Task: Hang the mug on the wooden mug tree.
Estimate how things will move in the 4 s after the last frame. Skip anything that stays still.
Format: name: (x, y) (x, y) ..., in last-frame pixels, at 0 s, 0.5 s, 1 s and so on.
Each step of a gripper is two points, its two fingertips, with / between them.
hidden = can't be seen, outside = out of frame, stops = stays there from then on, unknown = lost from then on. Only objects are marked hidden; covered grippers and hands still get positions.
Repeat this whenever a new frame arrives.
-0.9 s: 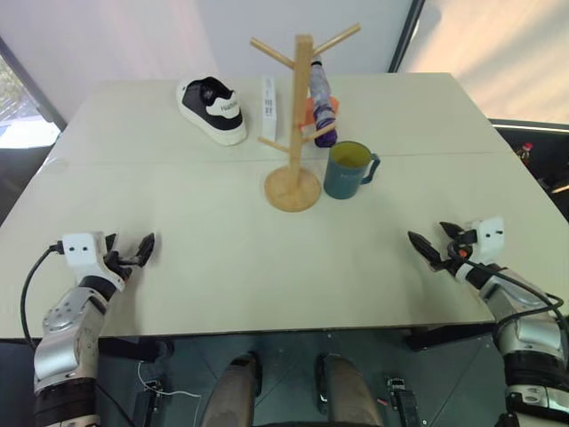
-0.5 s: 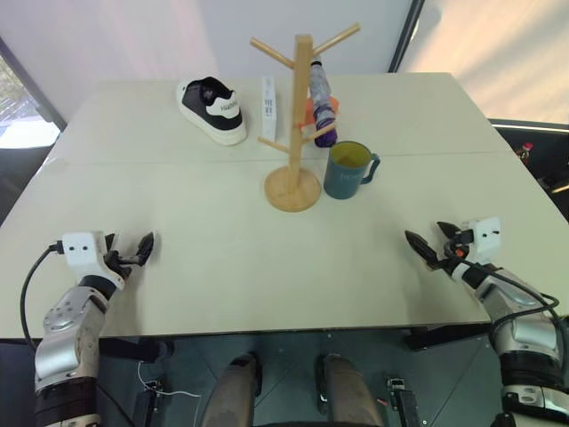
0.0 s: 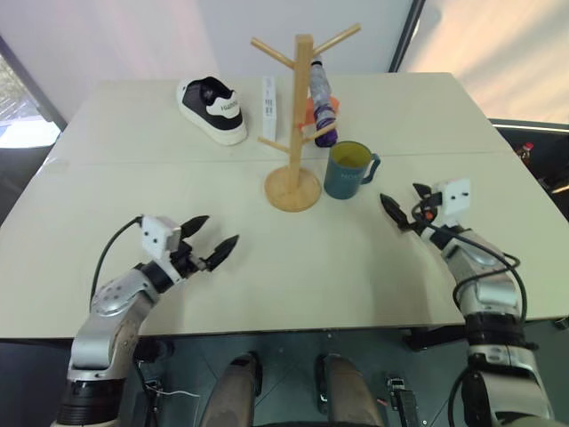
teal mug: (349, 170) (346, 169) (342, 168) (338, 171) (326, 184) (301, 172) (287, 162) (287, 158) (292, 158)
left gripper: (239, 235)/(210, 215) (270, 240)/(244, 212) (276, 242)/(251, 212) (272, 243)/(246, 214) (244, 225)/(216, 199) (237, 211)/(209, 181) (238, 208)/(210, 176) stops
right gripper: (380, 193)/(413, 183) (369, 182)/(401, 171) (357, 173)/(386, 163) (357, 171)/(366, 165) (346, 162)/(348, 157) (318, 143)/(320, 138) (308, 138)/(310, 132) (310, 138)/(325, 105) (334, 125)/(358, 85)

